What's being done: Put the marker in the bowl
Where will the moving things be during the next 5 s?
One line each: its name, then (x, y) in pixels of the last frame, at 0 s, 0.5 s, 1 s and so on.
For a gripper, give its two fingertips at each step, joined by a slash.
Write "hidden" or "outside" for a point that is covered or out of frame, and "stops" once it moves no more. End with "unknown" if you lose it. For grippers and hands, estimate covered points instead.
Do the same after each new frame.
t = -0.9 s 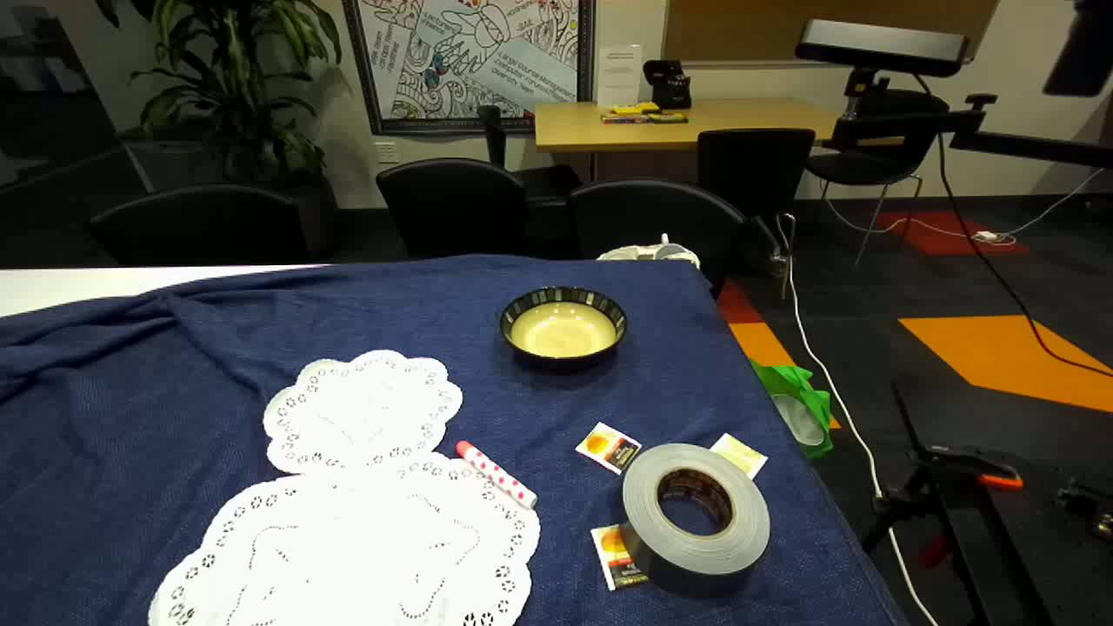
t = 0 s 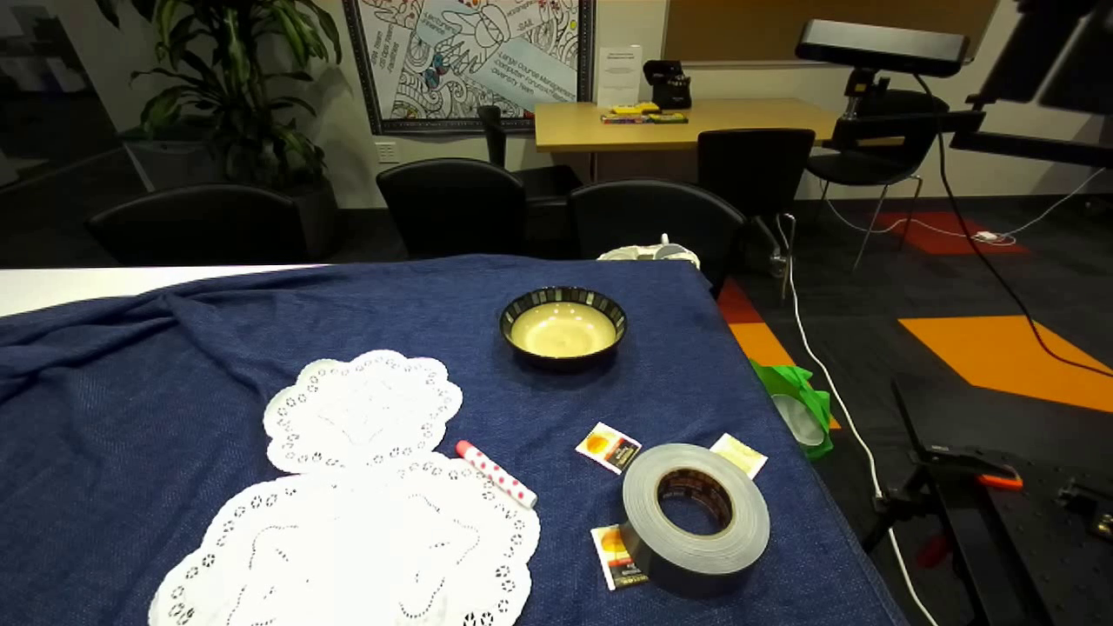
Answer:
gripper: (995, 97)/(1063, 105) (772, 184)/(716, 202) (636, 273)/(560, 311) (607, 336)/(540, 380) (602, 340)/(534, 383) (564, 360)/(499, 402) (528, 390)/(469, 434) (506, 410)/(449, 454) (497, 425)/(448, 464) (494, 434)/(462, 460) (489, 448)/(476, 459)

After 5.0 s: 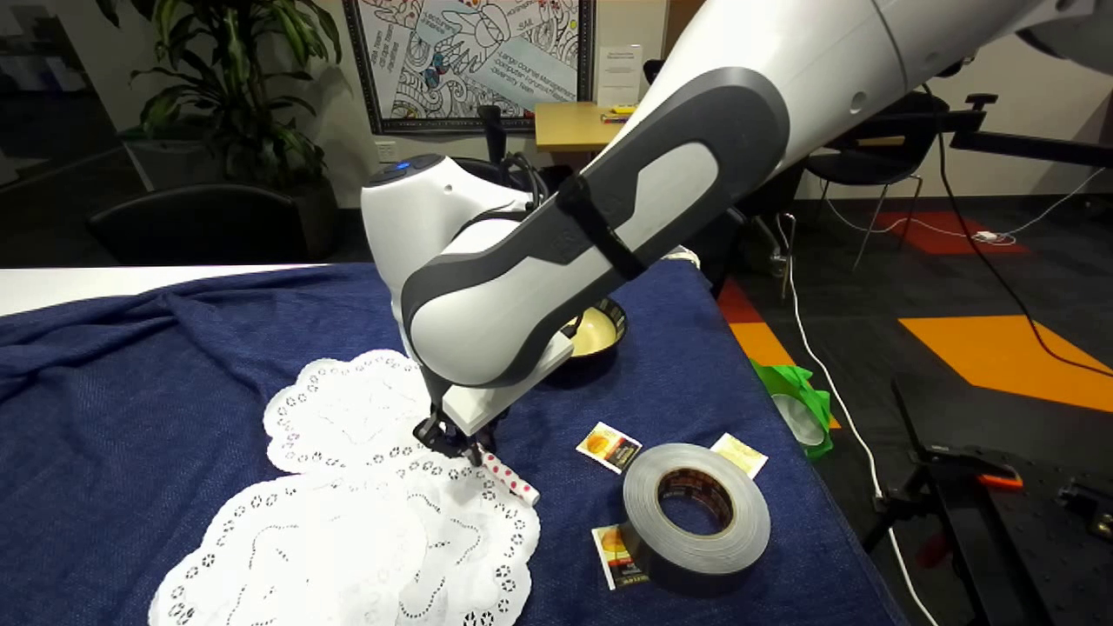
white marker with red dots: (501, 471) (493, 455) (506, 374) (521, 293) (533, 279) (545, 265) (556, 307) (562, 337) stops
gripper: (489, 448)/(476, 459) (479, 434)/(467, 443) (485, 357)/(473, 364) (511, 270)/(499, 274) (525, 247)/(514, 250) (544, 247)/(533, 250) (558, 271)/(540, 275) (568, 267)/(522, 278) (576, 241)/(523, 252) (615, 215)/(560, 225) (621, 217)/(566, 227)

